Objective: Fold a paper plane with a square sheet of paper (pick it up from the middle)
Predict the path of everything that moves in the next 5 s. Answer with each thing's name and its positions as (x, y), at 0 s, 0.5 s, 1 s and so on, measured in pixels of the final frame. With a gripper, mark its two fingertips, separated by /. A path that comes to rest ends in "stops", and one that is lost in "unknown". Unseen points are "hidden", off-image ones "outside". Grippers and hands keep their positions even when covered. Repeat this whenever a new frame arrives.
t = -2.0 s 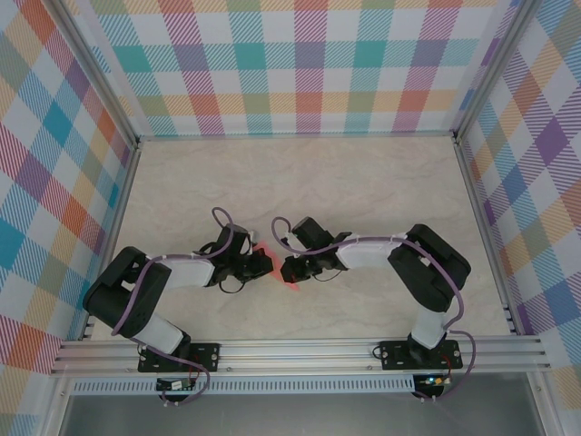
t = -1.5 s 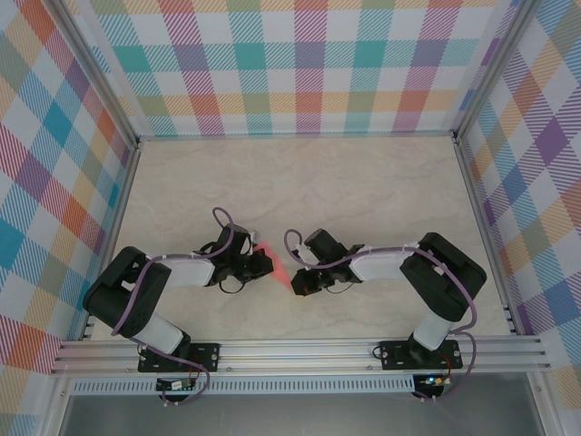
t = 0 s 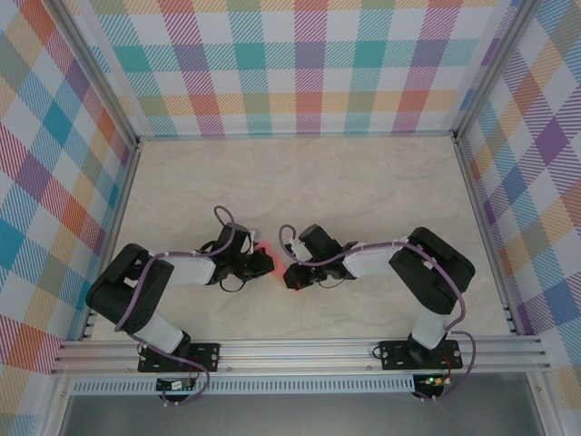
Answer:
robot's left gripper: (274, 267)/(274, 267) (274, 267)/(274, 267) (274, 267)/(274, 267) (275, 268)/(275, 268) (276, 271)/(276, 271) (269, 262)/(270, 261) (266, 263)/(266, 263) (248, 253)/(248, 253) (247, 240)/(248, 240) (276, 263)/(276, 263) (282, 270)/(282, 270)
robot's right gripper: (284, 283)/(284, 283) (277, 276)/(277, 276) (295, 294)/(295, 294) (288, 274)/(288, 274) (284, 279)/(284, 279) (285, 280)/(285, 280) (285, 280)/(285, 280) (285, 280)/(285, 280) (285, 280)/(285, 280) (285, 276)/(285, 276) (285, 285)/(285, 285)

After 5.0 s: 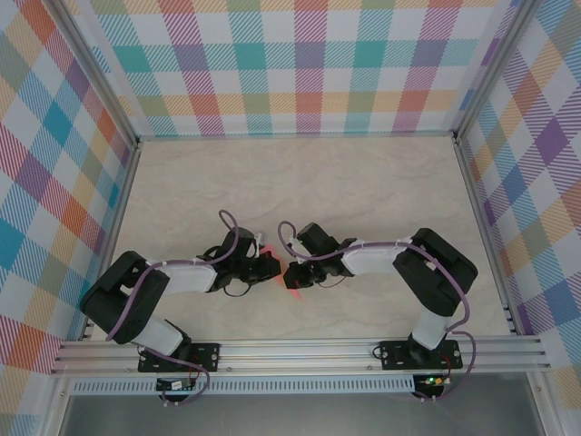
robot's left gripper: (282, 270)/(282, 270) (279, 275)/(279, 275) (260, 262)/(260, 262) (275, 262)/(275, 262) (275, 263)/(275, 263) (259, 255)/(259, 255) (235, 250)/(235, 250) (231, 240)/(246, 231) (255, 262)/(277, 254) (262, 266)/(277, 259) (264, 266)/(272, 262)
robot's right gripper: (285, 285)/(285, 285) (287, 288)/(287, 288) (287, 288)/(287, 288) (287, 288)/(287, 288) (287, 288)/(287, 288) (286, 287)/(286, 287) (286, 287)/(286, 287) (288, 250)/(314, 252) (314, 255)/(345, 261) (322, 257)/(353, 264) (322, 257)/(353, 265)

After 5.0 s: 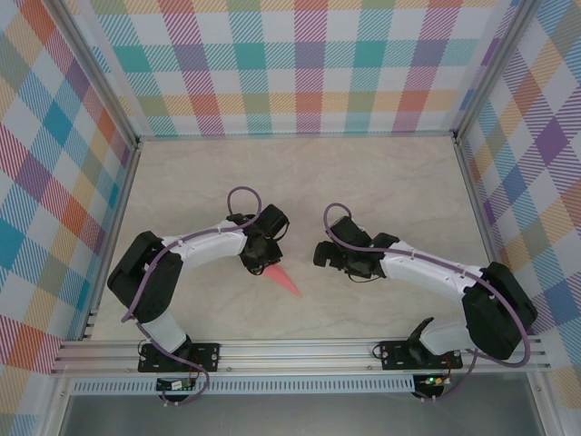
pink paper plane: (271, 269) (270, 266) (299, 253) (308, 256) (294, 270) (290, 271) stops
robot's left gripper: (264, 266)/(272, 262) (265, 260)/(266, 260) (292, 241)/(292, 241) (296, 249)/(296, 249) (276, 265)/(276, 265) (272, 268)/(272, 268) (271, 269)/(272, 268) (255, 266)/(265, 261) (245, 267)/(258, 260) (244, 268)/(257, 260) (237, 271)/(253, 262)
robot's right gripper: (322, 257)/(353, 265) (321, 258)/(352, 266) (334, 246)/(364, 257) (333, 250)/(360, 259) (307, 269)/(326, 271) (291, 277)/(301, 277) (284, 277)/(297, 277) (283, 279)/(300, 279) (280, 282)/(297, 281) (278, 291)/(297, 290) (282, 289)/(297, 288)

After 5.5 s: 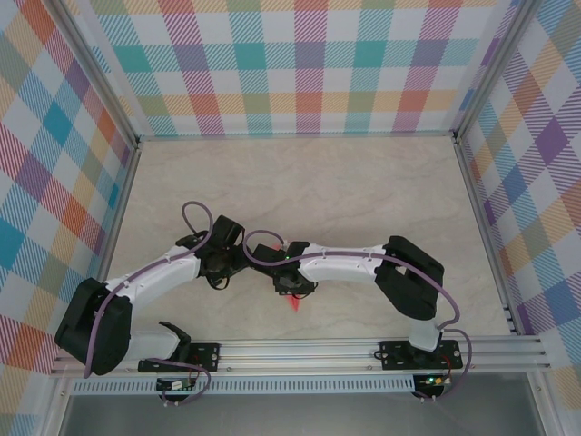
pink paper plane: (288, 272) (293, 255) (297, 237) (295, 215) stops
robot's left gripper: (226, 274)/(247, 261) (216, 276)/(244, 259) (210, 276)/(238, 259) (210, 278)/(239, 262) (210, 278)/(239, 262) (210, 273)/(239, 258) (191, 218)/(224, 204) (158, 227)/(191, 214) (168, 228)/(200, 219) (180, 221)/(210, 216) (181, 217)/(211, 213)
robot's right gripper: (289, 286)/(297, 285) (294, 285)/(297, 285) (299, 241)/(300, 241) (299, 221)/(300, 221) (298, 225)/(302, 225) (294, 221)/(303, 221) (303, 170)/(337, 175) (388, 210)/(422, 217) (387, 216)/(420, 218) (384, 208)/(415, 208) (384, 209)/(415, 209)

